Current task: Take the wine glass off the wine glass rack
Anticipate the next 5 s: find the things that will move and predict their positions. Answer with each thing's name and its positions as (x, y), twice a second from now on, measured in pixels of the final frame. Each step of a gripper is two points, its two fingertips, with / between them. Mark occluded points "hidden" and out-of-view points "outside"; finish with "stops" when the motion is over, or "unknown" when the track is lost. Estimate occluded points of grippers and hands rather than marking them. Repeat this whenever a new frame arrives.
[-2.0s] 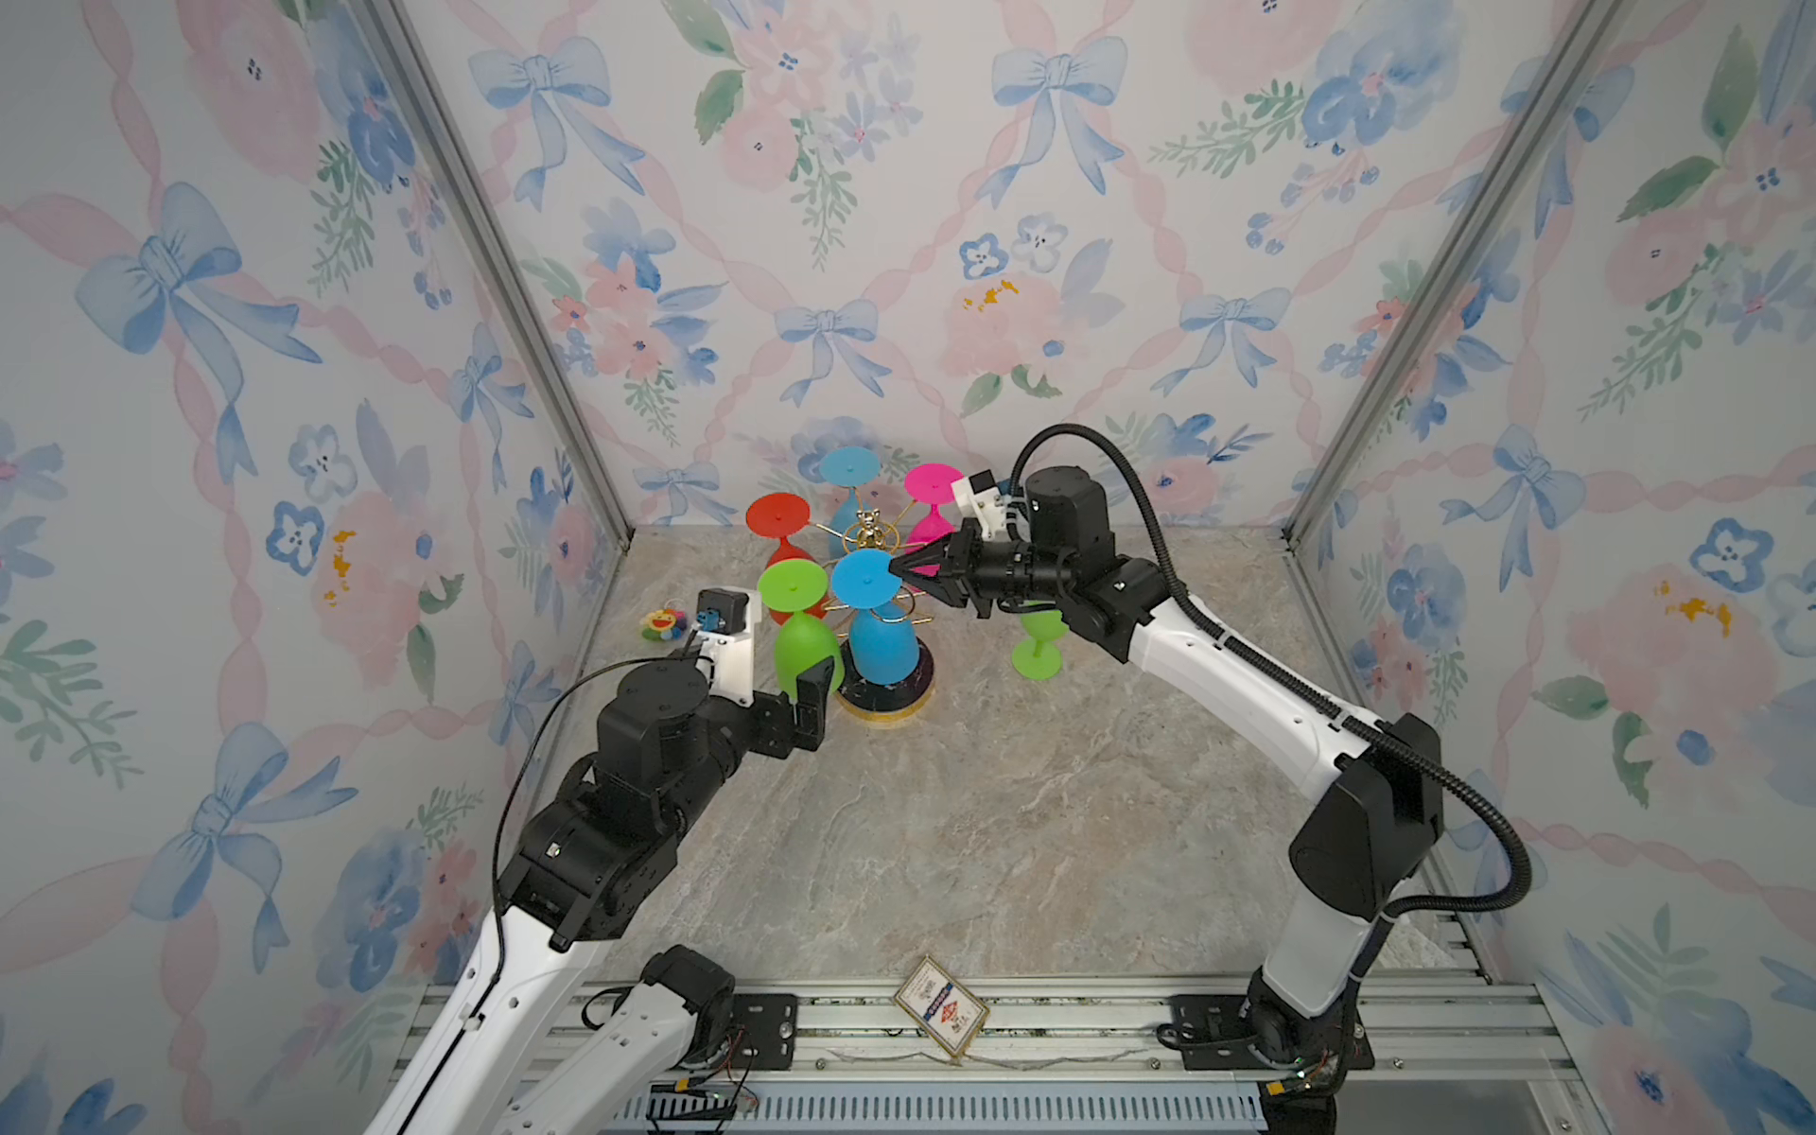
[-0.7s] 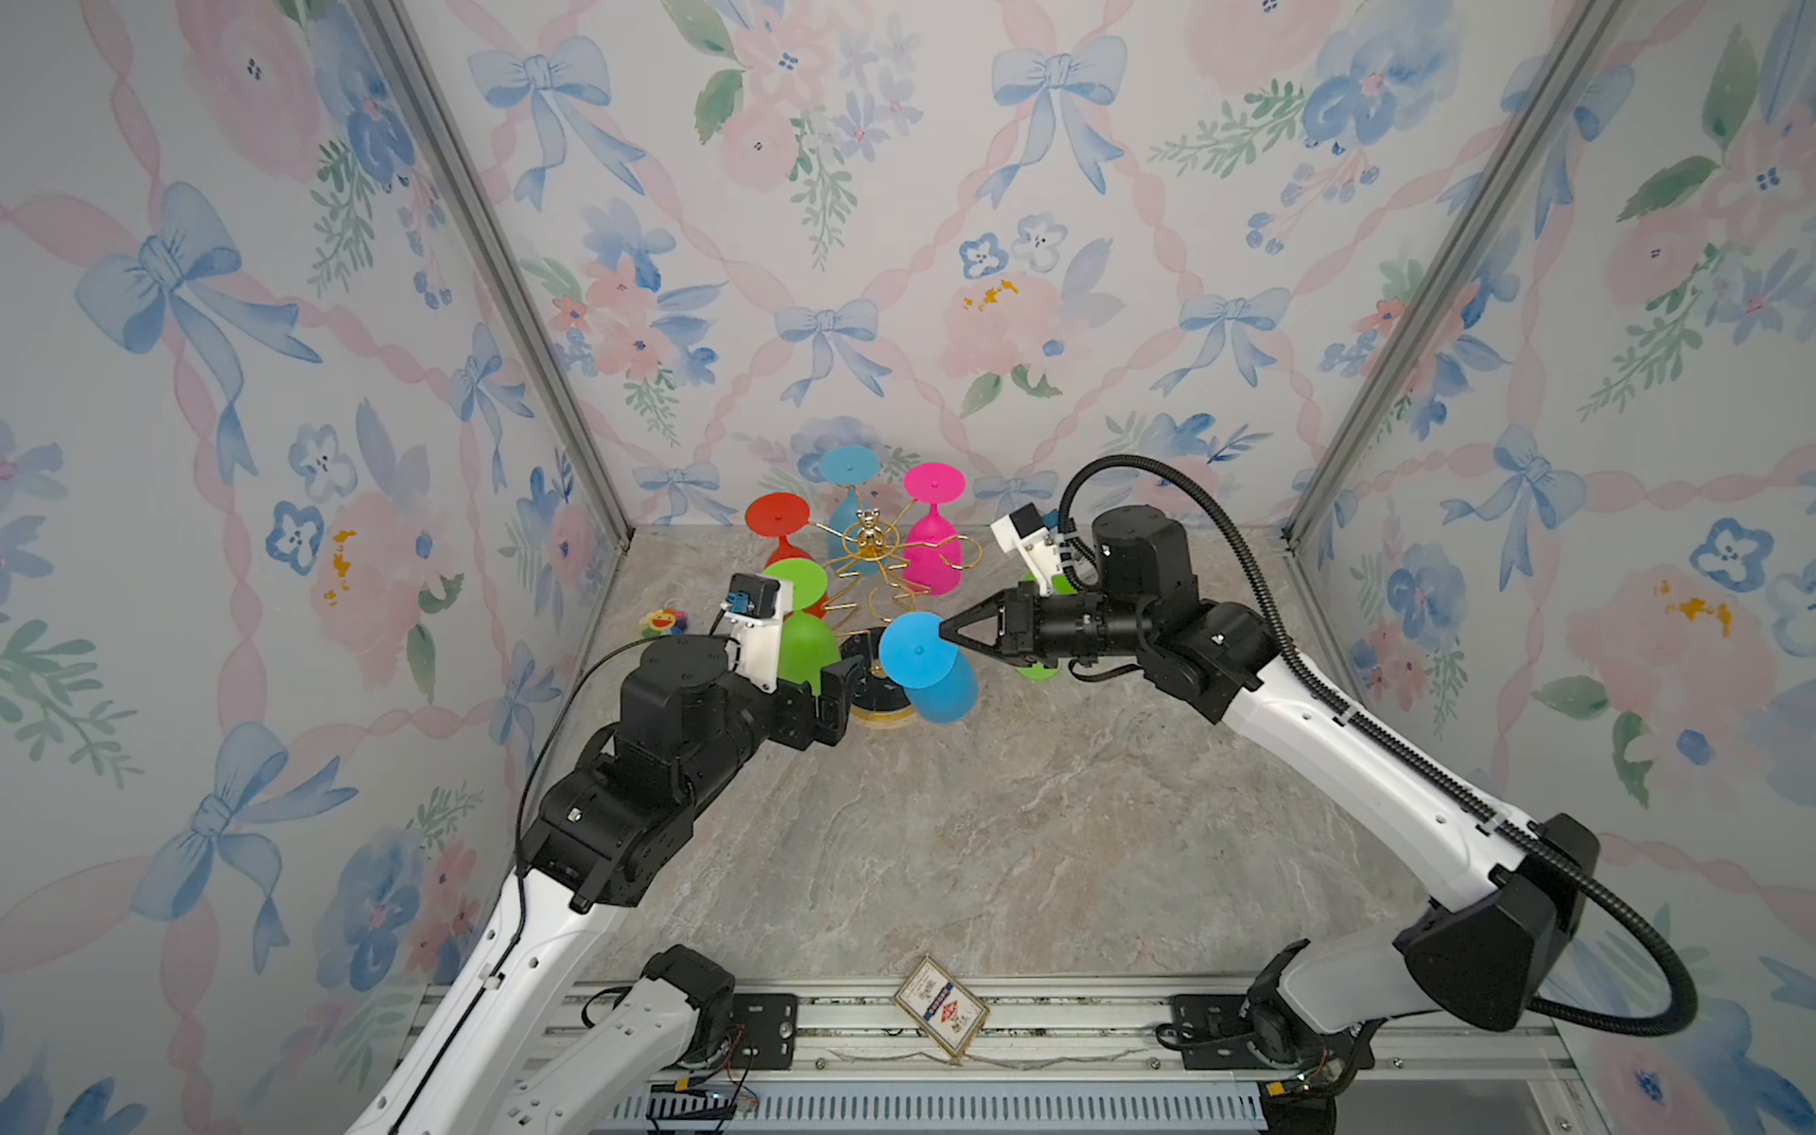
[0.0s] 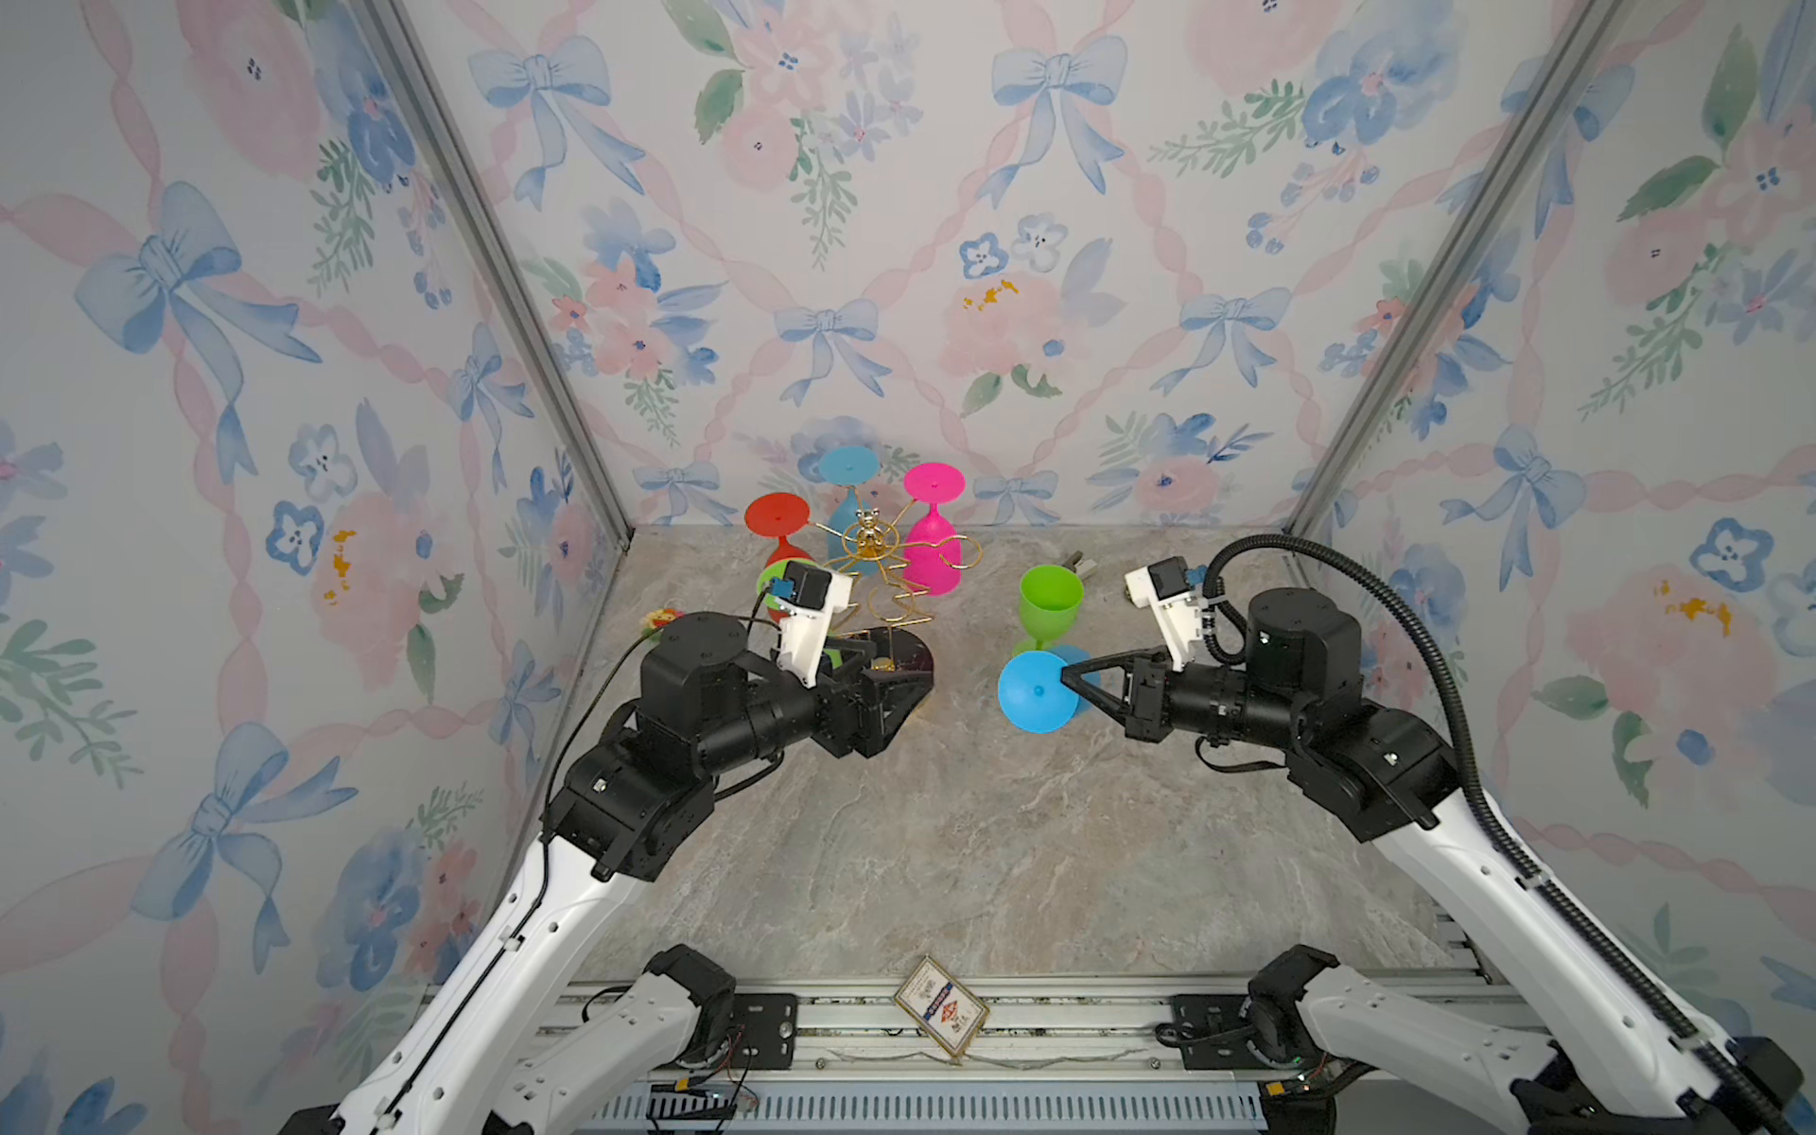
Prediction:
blue wine glass: (1041, 687) (1061, 658) (1051, 638) (1041, 634) (1036, 633) (1034, 636) (1036, 644) (1037, 641) (1036, 642) (1022, 662) (1009, 681)
robot's left gripper: (874, 650)/(929, 680) (954, 658)/(995, 694) (998, 668)/(1024, 695) (1013, 668)/(1030, 687) (1019, 672)/(1027, 682) (1024, 676)/(1026, 679) (1027, 678)/(1029, 679) (1019, 668)/(1021, 670) (1042, 724)/(1044, 728) (1035, 768)/(1037, 773) (1011, 786)/(1013, 790)
robot's right gripper: (1064, 674)/(1065, 674) (1087, 663)/(1087, 662) (1083, 653)/(1084, 652) (1074, 658)/(1074, 658) (1071, 659)/(1072, 658) (1075, 659)/(1076, 658) (1072, 673)/(1081, 653) (1123, 647)/(1156, 625) (1169, 604)/(1208, 628) (1148, 613)/(1183, 647) (1106, 614)/(1142, 647)

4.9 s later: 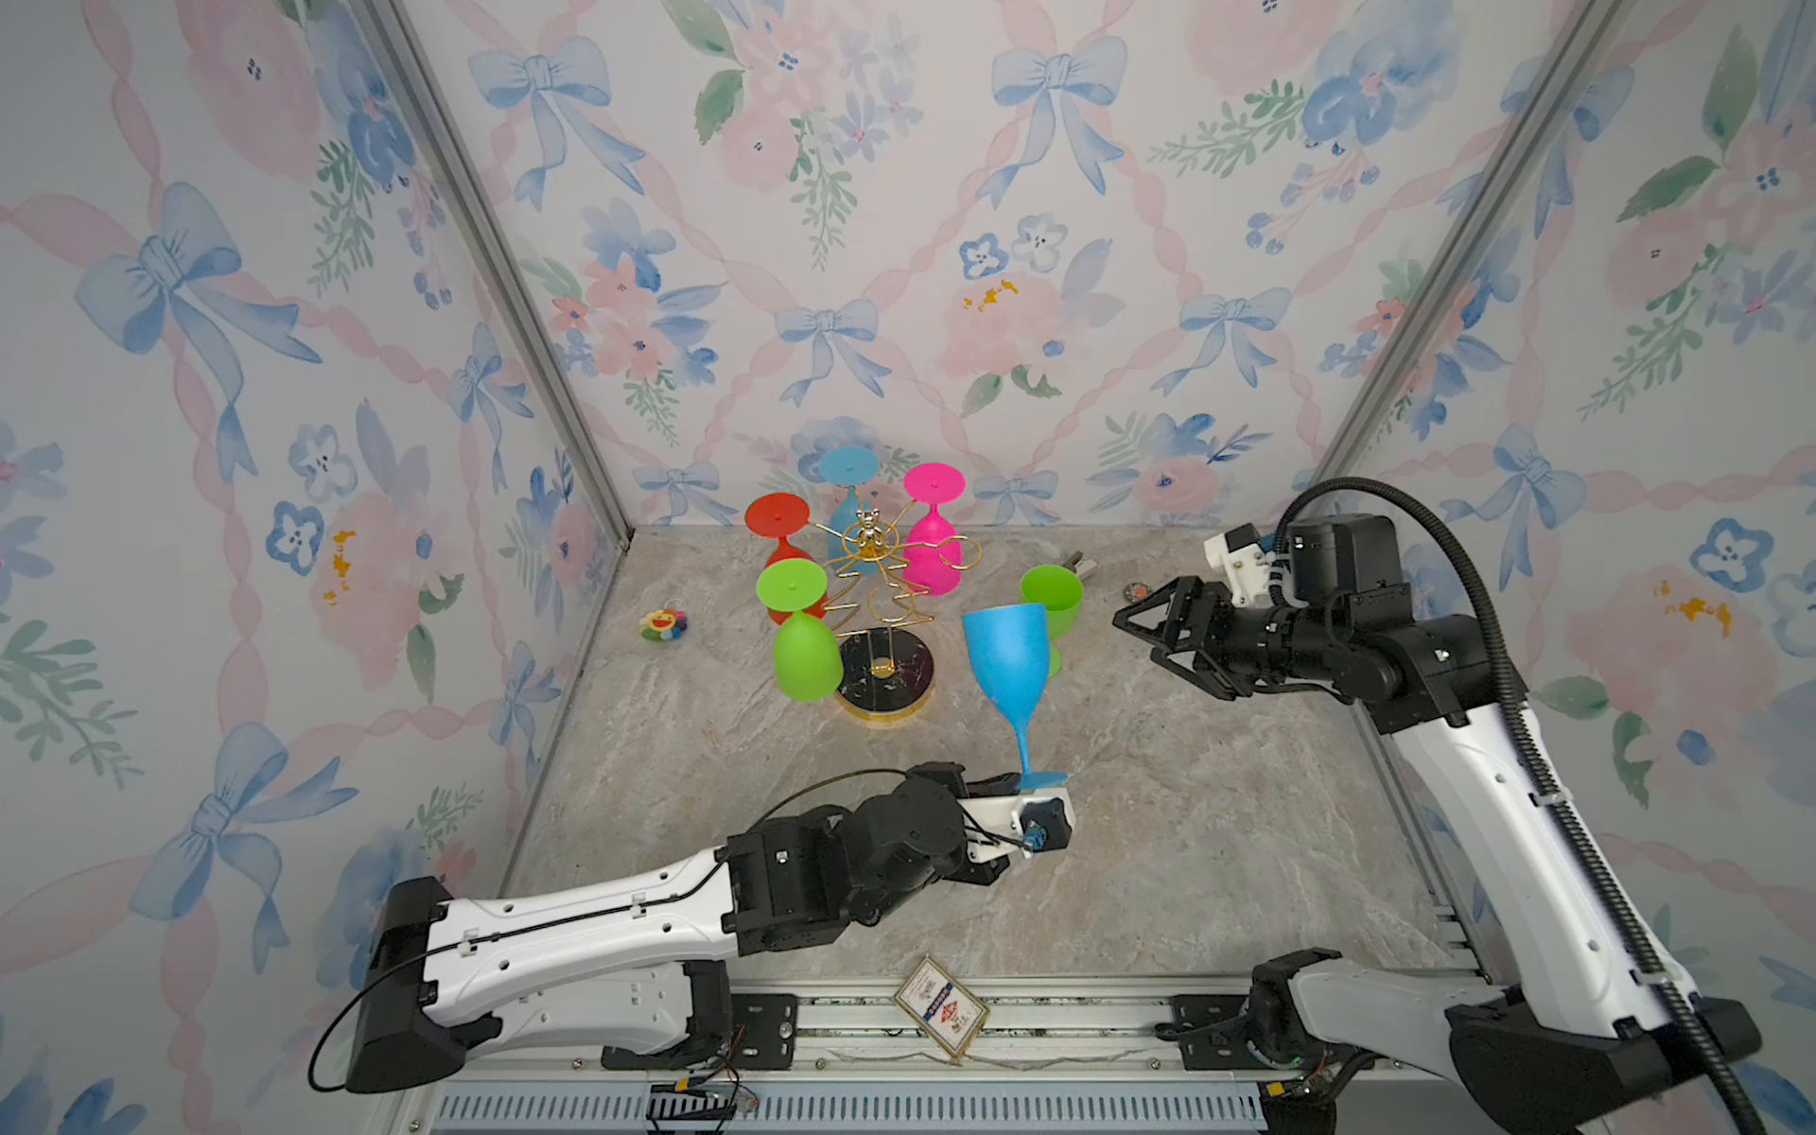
blue wine glass: (1010, 678) (1002, 693) (994, 709) (988, 721) (991, 721) (993, 721) (995, 723) (1001, 728) (1033, 720) (1114, 697) (1146, 668)
robot's left gripper: (1015, 776)/(1016, 781) (982, 792)/(982, 796) (952, 799)/(951, 801) (945, 797)/(944, 799) (943, 797)/(941, 799) (943, 795)/(942, 797) (943, 794)/(942, 796) (950, 792)/(941, 801) (958, 793)/(947, 806) (974, 757)/(981, 797) (940, 718)/(1004, 785)
robot's right gripper: (1116, 619)/(1151, 653) (1091, 628)/(1127, 659) (1053, 667)/(1087, 690) (1040, 672)/(1065, 688) (1043, 691)/(1060, 701) (1043, 696)/(1055, 703) (1045, 708)/(1049, 710) (1052, 720)/(1053, 720) (1081, 709)/(1083, 709) (1175, 695)/(1176, 695) (1234, 672)/(1235, 673)

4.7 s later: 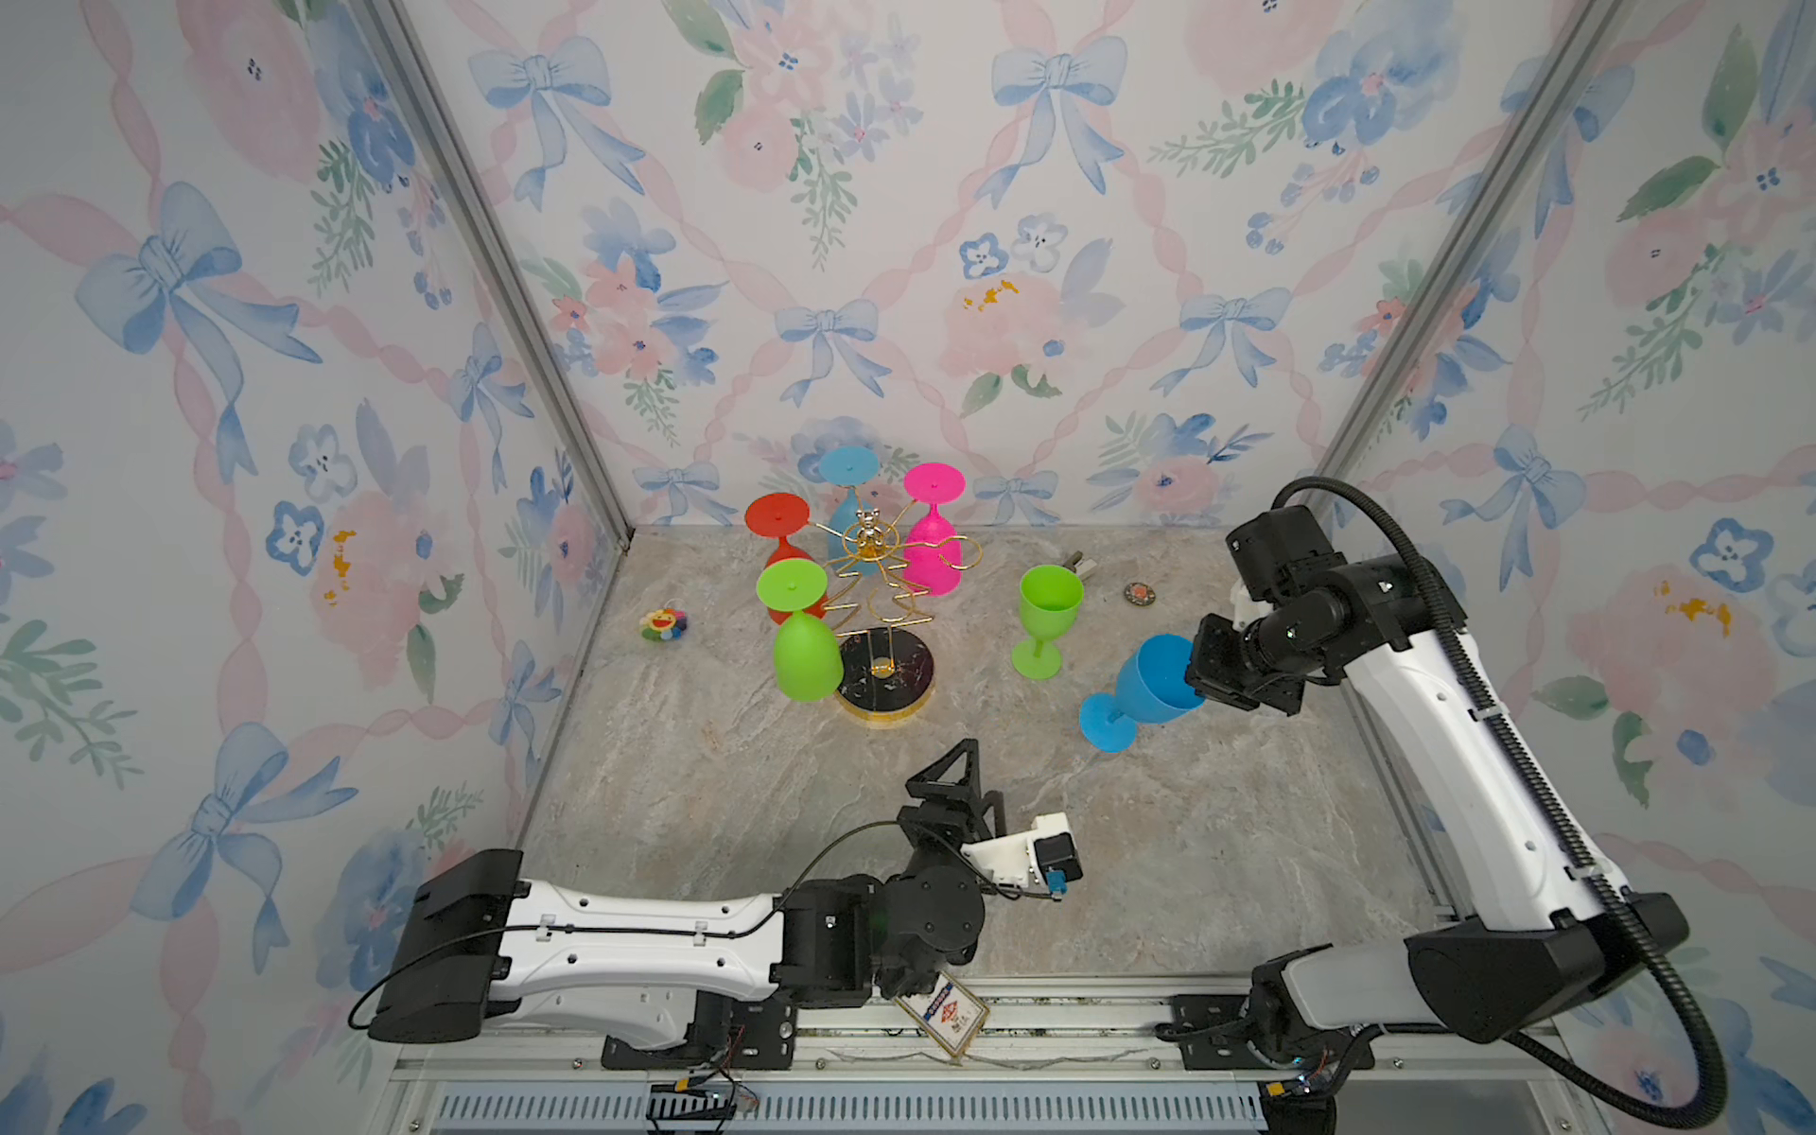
blue wine glass: (1146, 687) (1146, 659) (1146, 632) (1131, 621) (1122, 621) stops
robot's left gripper: (973, 741)/(995, 791) (928, 702)/(1004, 772) (924, 690)/(1002, 759) (923, 691)/(1002, 762) (918, 693)/(996, 765) (911, 693)/(990, 764) (909, 693)/(988, 765) (909, 694)/(989, 766) (911, 693)/(990, 763) (909, 686)/(991, 752) (908, 678)/(992, 738)
robot's right gripper: (1201, 689)/(1202, 690) (1229, 661)/(1230, 662) (1195, 629)/(1196, 630) (1174, 617)/(1176, 617) (1162, 613)/(1163, 613) (1151, 618)/(1152, 619) (1144, 614)/(1149, 616) (1138, 612)/(1153, 619) (1130, 605)/(1162, 619) (1140, 561)/(1184, 583) (1124, 562)/(1173, 580)

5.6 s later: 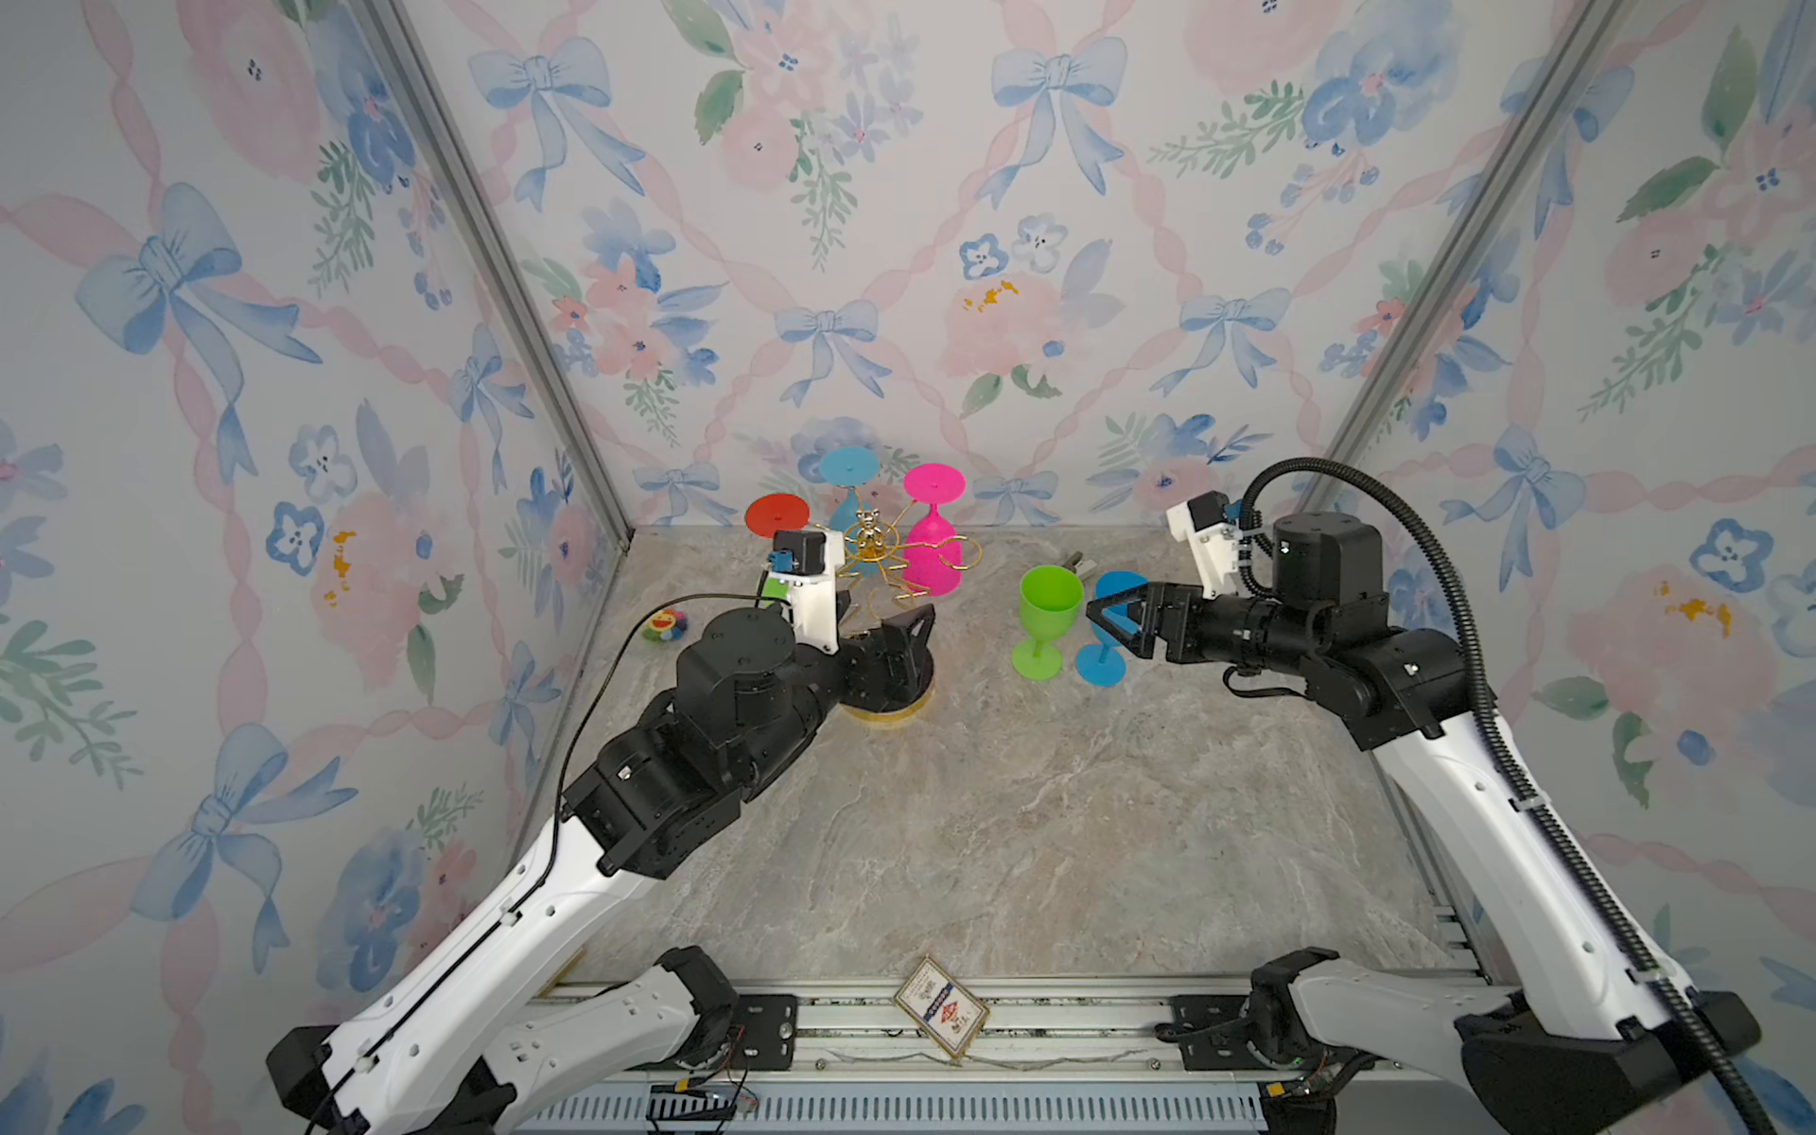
green wine glass: (803, 636) (803, 636) (803, 636) (803, 636) (803, 636) (802, 634) (797, 628) (792, 622) (795, 615) (800, 606) (800, 596)
robot's left gripper: (849, 597)/(931, 612) (760, 576)/(819, 560) (714, 599)/(747, 578) (736, 614)/(758, 599) (748, 609)/(763, 596) (763, 602)/(773, 591) (765, 592)/(772, 584) (768, 584)/(771, 580) (771, 576)/(772, 574) (773, 568)/(774, 566) (774, 556)/(775, 554)
robot's right gripper: (1088, 609)/(1126, 610) (1086, 638)/(1124, 634) (1088, 643)/(1125, 638) (1083, 636)/(1120, 634) (1080, 630)/(1116, 630) (1078, 635)/(1114, 636) (1078, 641)/(1114, 642) stops

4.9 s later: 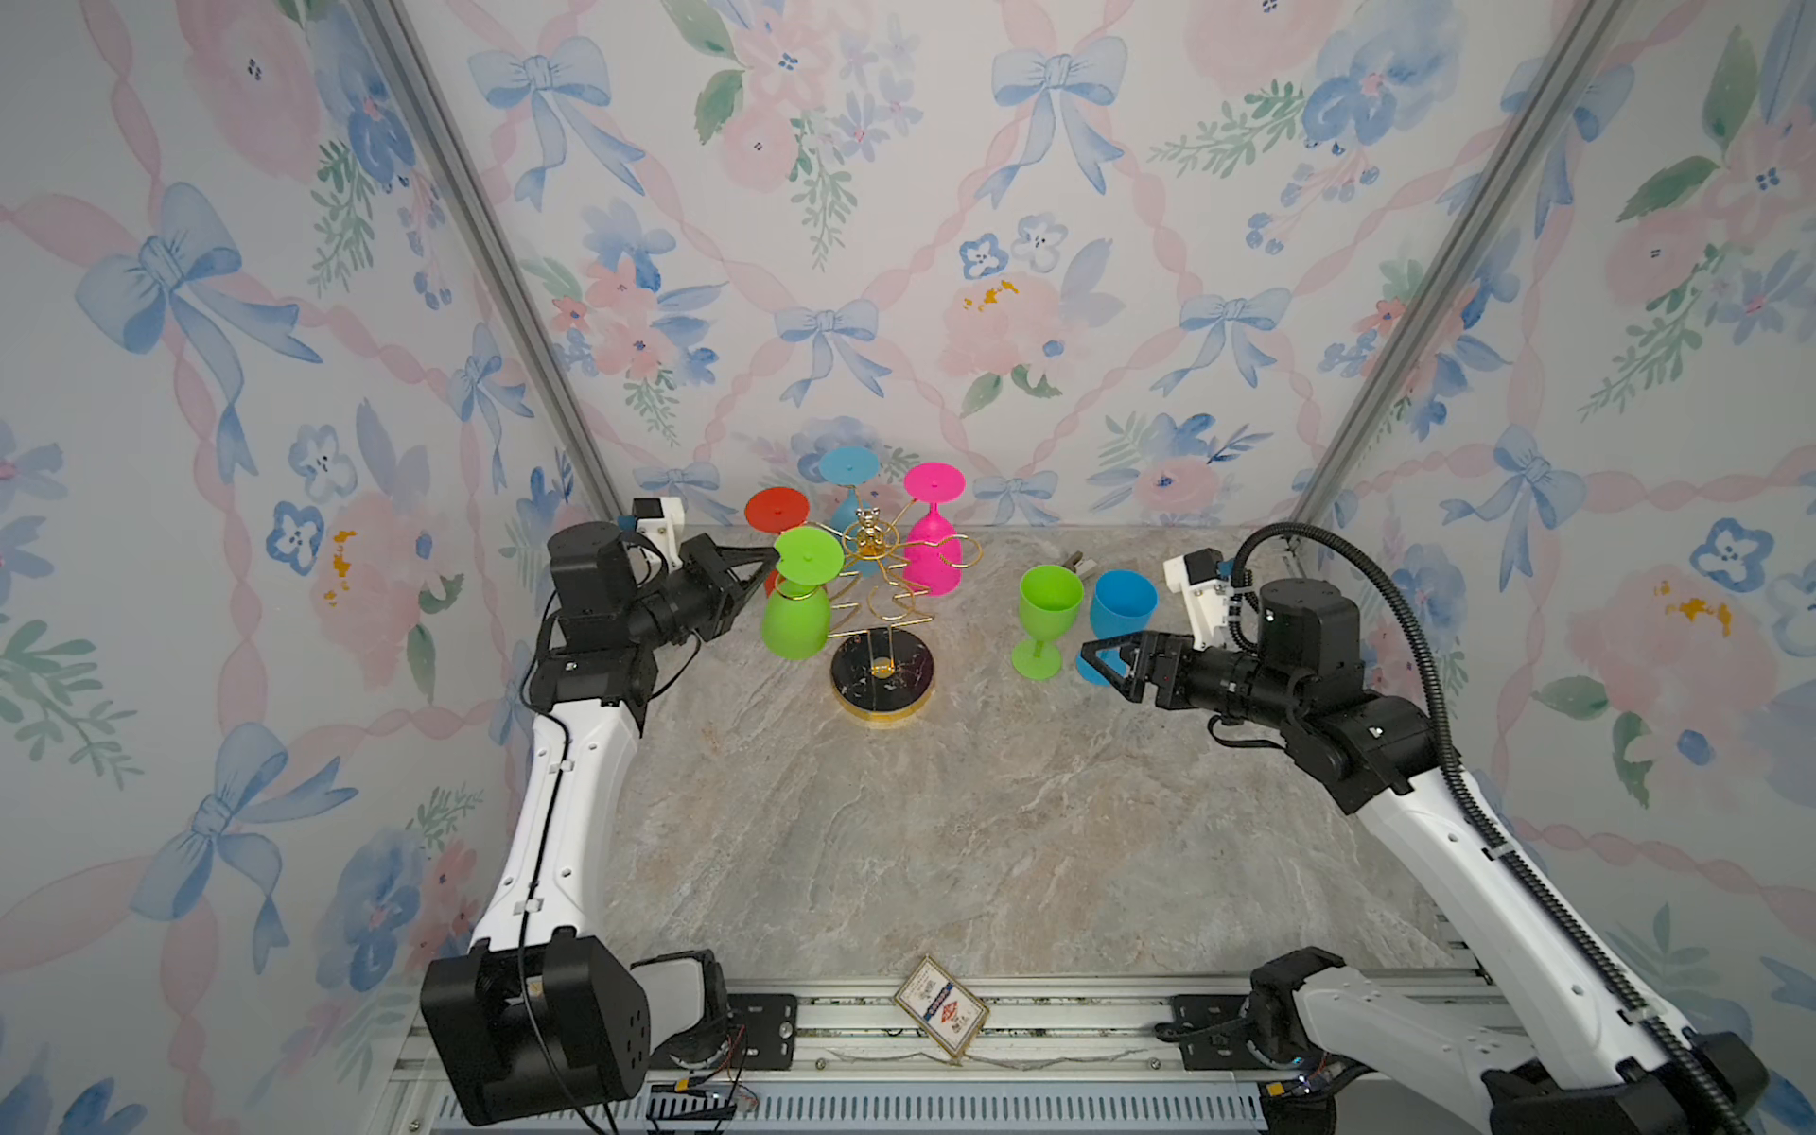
green wine glass: (800, 596) (803, 594) (797, 595) (785, 592) (772, 596) (759, 611) (764, 638) (809, 667) (880, 678) (965, 672) (1048, 669)
robot's left gripper: (773, 557)/(774, 554) (783, 549)/(784, 547) (778, 548)/(779, 545) (761, 543)/(761, 541) (731, 561)/(731, 558) (707, 579)/(707, 577) (719, 614)/(720, 612) (767, 641)/(768, 639) (841, 664)/(842, 662) (951, 665)/(952, 664) (1022, 646)/(1024, 647)
robot's right gripper: (1083, 650)/(1119, 653) (1083, 649)/(1118, 652) (1082, 651)/(1117, 655) (1083, 653)/(1118, 657) (1086, 654)/(1120, 658) (1085, 658)/(1120, 662) (1084, 658)/(1119, 663) (1080, 654)/(1115, 661) (1078, 646)/(1114, 657) (1090, 656)/(1131, 672) (1162, 677)/(1208, 705)

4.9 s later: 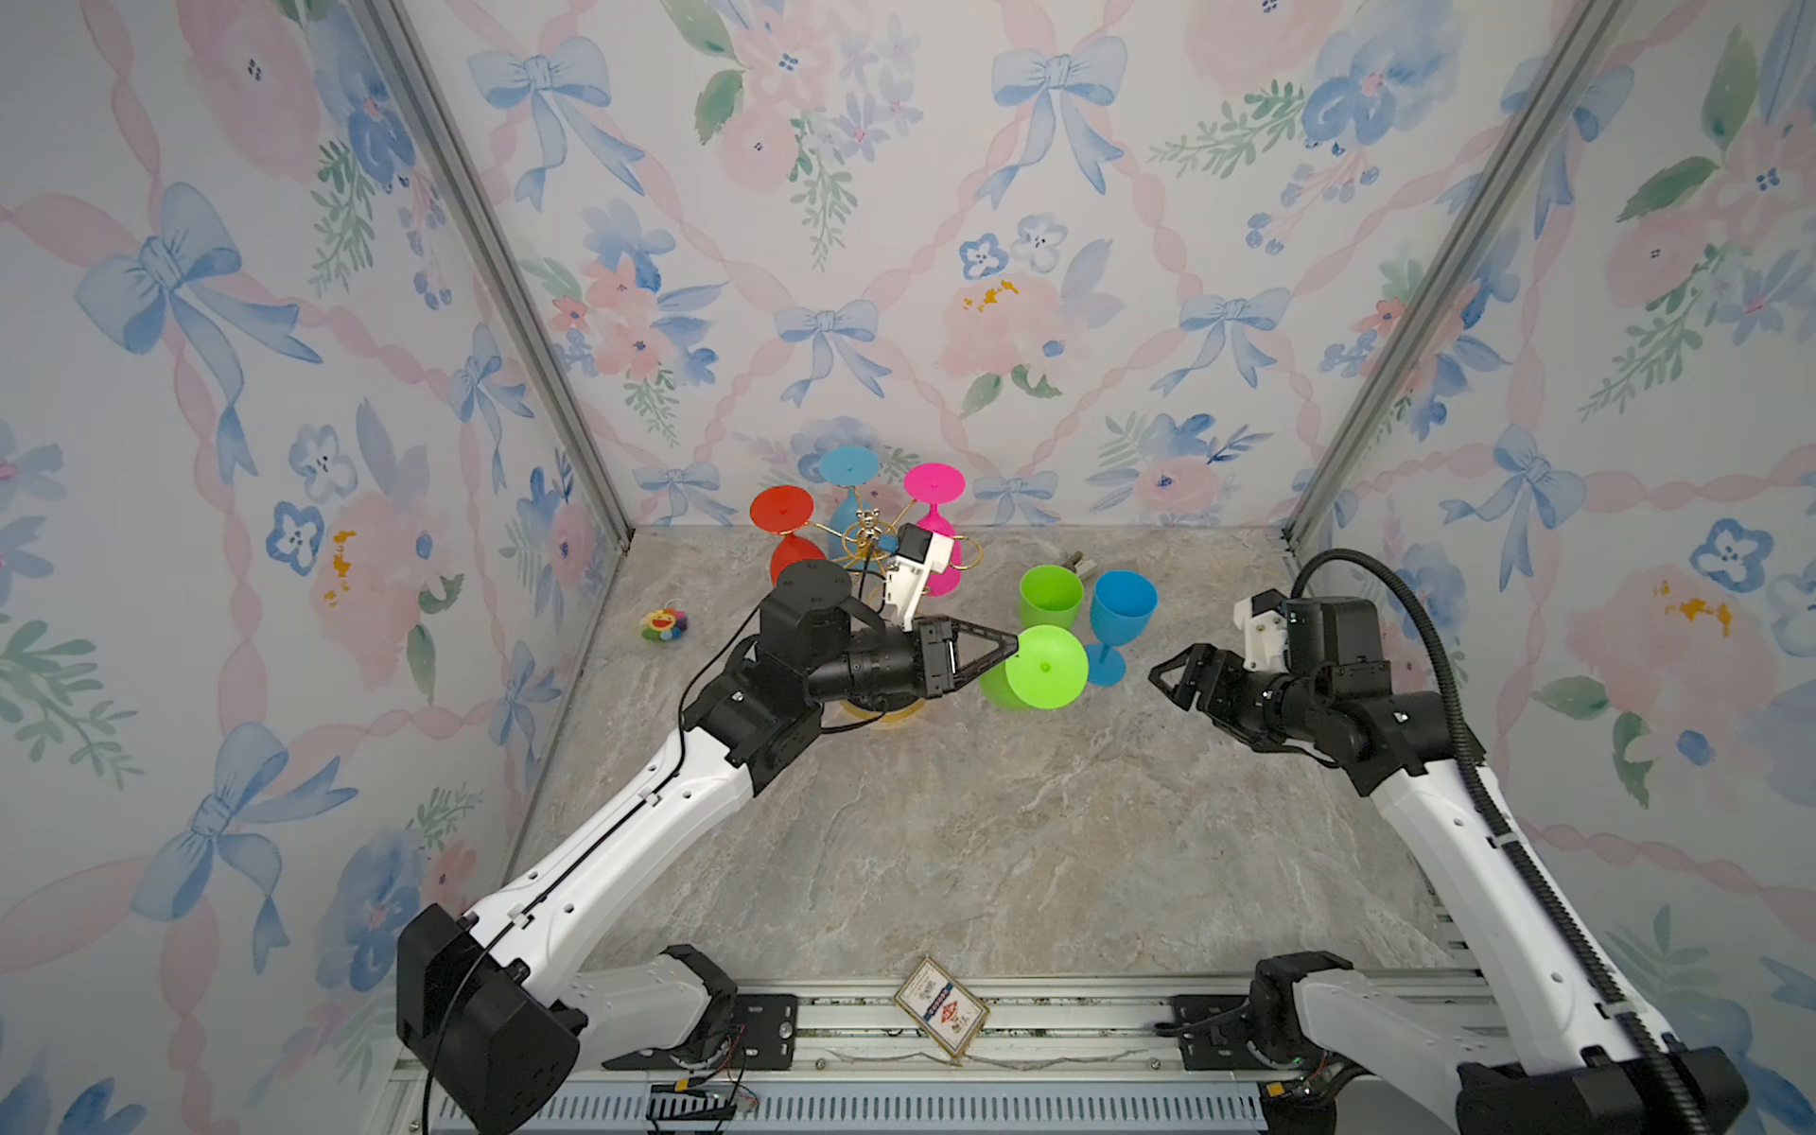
green wine glass: (1033, 667) (1077, 660) (1081, 657) (1069, 666) (1053, 685) (1047, 718) (1046, 743) stops
robot's left gripper: (1013, 644)/(1015, 644) (1064, 669)/(1066, 672) (1071, 710)/(1073, 716) (1100, 774)/(1101, 779) (1060, 792)/(1060, 795) (1032, 821)/(1031, 823) (1006, 842)/(1004, 844) stops
robot's right gripper: (1153, 674)/(1198, 701) (1174, 686)/(1220, 716) (1194, 672)/(1240, 705) (1213, 638)/(1256, 675) (1207, 617)/(1233, 663) (1156, 623)/(1184, 663) (1117, 686)/(1144, 712) (1101, 707)/(1123, 727) (1097, 713)/(1114, 728) (1090, 727)/(1102, 737) (1099, 740)/(1102, 742)

